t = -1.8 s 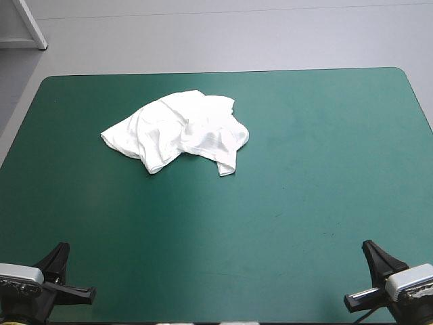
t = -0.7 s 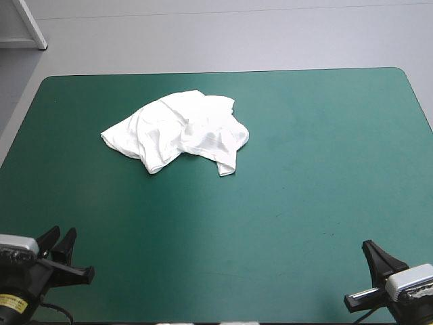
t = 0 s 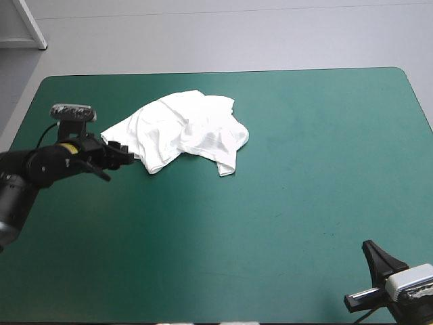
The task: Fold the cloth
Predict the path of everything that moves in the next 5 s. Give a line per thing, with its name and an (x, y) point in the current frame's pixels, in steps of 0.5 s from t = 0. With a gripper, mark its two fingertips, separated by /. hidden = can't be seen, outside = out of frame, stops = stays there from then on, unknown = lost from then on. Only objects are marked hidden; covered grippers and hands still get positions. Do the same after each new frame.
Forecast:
white T-shirt: (180, 129) (180, 129) (181, 130) (191, 138) (213, 158) (232, 173) stops
left gripper: (97, 153)/(118, 155) (129, 143)/(148, 144) (156, 139)/(170, 139) (175, 149)/(180, 150) (203, 171)/(207, 173) (217, 185)/(227, 188) (174, 203)/(189, 208) (164, 214)/(172, 216) stops
right gripper: (365, 242)/(370, 240) (363, 243)/(372, 240) (361, 243)/(373, 240) (364, 239)/(376, 236) (375, 229)/(387, 226) (383, 218)/(402, 214) (379, 212)/(409, 205) (377, 211)/(406, 205) (352, 207)/(378, 202) (322, 203)/(344, 198) (296, 204)/(314, 201)

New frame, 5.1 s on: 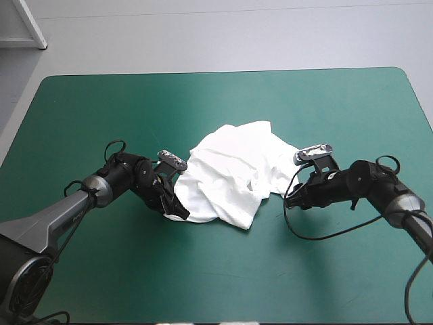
white T-shirt: (235, 173) (235, 173) (225, 148) (216, 123) (216, 141) (219, 171) (222, 195) (222, 199) stops
left gripper: (166, 213)/(170, 215) (166, 213)/(170, 215) (132, 152)/(136, 154) (98, 90)/(102, 93) (112, 89)/(116, 92) (136, 102)/(139, 104) (159, 116)/(163, 118) (155, 114)/(167, 117) (125, 130)/(143, 133) (110, 178)/(129, 181) (114, 221)/(134, 223)
right gripper: (293, 204)/(311, 201) (296, 201)/(303, 199) (311, 137)/(316, 135) (326, 71)/(330, 69) (321, 60)/(325, 58) (312, 61)/(316, 59) (305, 67)/(309, 65) (303, 65)/(316, 62) (307, 68)/(327, 63) (309, 125)/(331, 120) (309, 185)/(330, 180)

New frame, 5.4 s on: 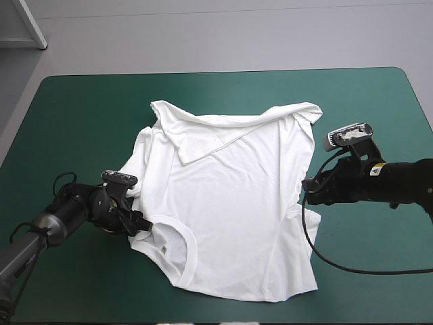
white T-shirt: (222, 200) (222, 200) (222, 200) (222, 200) (222, 194) (216, 158) (212, 117) (230, 141) (229, 178) (251, 155) (251, 166)
left gripper: (120, 232)/(139, 234) (129, 228)/(135, 230) (130, 227)/(134, 230) (130, 227)/(134, 230) (129, 224)/(133, 226) (106, 164)/(111, 166) (55, 46)/(62, 49) outside (120, 28)/(125, 30) (158, 60)/(162, 62) (161, 87)/(176, 87)
right gripper: (310, 194)/(330, 190) (314, 198)/(334, 194) (312, 260)/(329, 258) (307, 268)/(317, 266) (302, 258)/(307, 256) (318, 162)/(322, 159) (361, 44)/(367, 41) outside (319, 50)/(323, 48) (326, 59)/(330, 57) (314, 71)/(330, 68)

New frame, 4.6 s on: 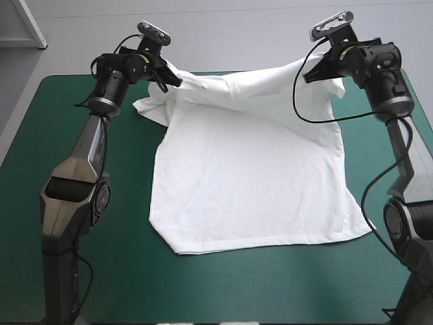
white T-shirt: (251, 158) (251, 168) (251, 169) (251, 169) (251, 169) (251, 169) (252, 169) (252, 169) (252, 159) (252, 147) (254, 133)
left gripper: (160, 66)/(164, 68) (161, 90)/(178, 90) (147, 85)/(166, 83) (145, 141)/(164, 138) (144, 198)/(162, 193) (146, 228)/(161, 221) (156, 223)/(162, 222) (158, 222)/(162, 223) (152, 187)/(156, 188) (145, 144)/(149, 146) (123, 78)/(128, 81)
right gripper: (325, 64)/(329, 62) (312, 72)/(330, 69) (325, 69)/(345, 63) (326, 108)/(346, 103) (326, 147)/(347, 143) (328, 170)/(348, 166) (337, 213)/(357, 209) (340, 220)/(358, 220) (349, 178)/(362, 178) (358, 129)/(367, 127) (380, 61)/(385, 58)

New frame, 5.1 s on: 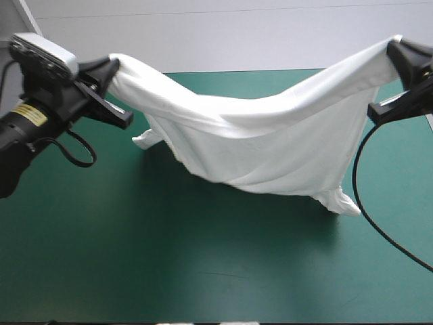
white T-shirt: (256, 131) (214, 119) (211, 147) (241, 108) (227, 87) (219, 89) (222, 129) (227, 160) (229, 176) stops
left gripper: (113, 59)/(118, 62) outside outside outside outside (118, 74)/(122, 76) (115, 165)/(119, 167) (113, 226)/(117, 228) (116, 246)/(121, 247) (112, 202)/(125, 203) (111, 168)/(129, 167)
right gripper: (388, 44)/(394, 41) outside outside outside outside (326, 72)/(330, 70) (334, 161)/(338, 159) (345, 228)/(349, 226) (345, 250)/(355, 247) (343, 214)/(361, 212) (340, 186)/(364, 183)

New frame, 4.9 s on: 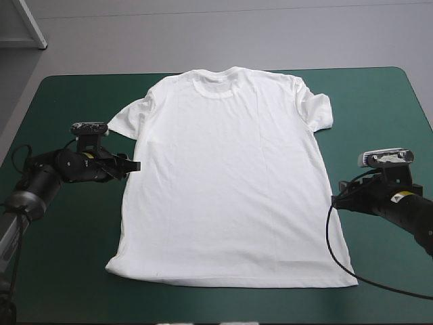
white T-shirt: (229, 178) (229, 178) (229, 178) (229, 178) (229, 178) (229, 178) (229, 176) (223, 143) (216, 111) (216, 91) (217, 87)
left gripper: (109, 169)/(128, 169) (116, 164)/(134, 163) (123, 160)/(138, 159) (129, 160)/(133, 160) (129, 160)/(133, 160) (129, 160)/(133, 160) (127, 156)/(132, 156) (100, 95)/(105, 96) (74, 37)/(80, 38) (93, 36)/(98, 37) (111, 56)/(115, 57)
right gripper: (341, 187)/(365, 185) (337, 181)/(360, 179) (334, 174)/(357, 171) (336, 159)/(358, 156) (327, 159)/(342, 157) (317, 159)/(326, 157) (316, 155)/(321, 153) (335, 97)/(339, 95) (352, 41)/(356, 38) (330, 38)/(335, 36) (318, 58)/(322, 57)

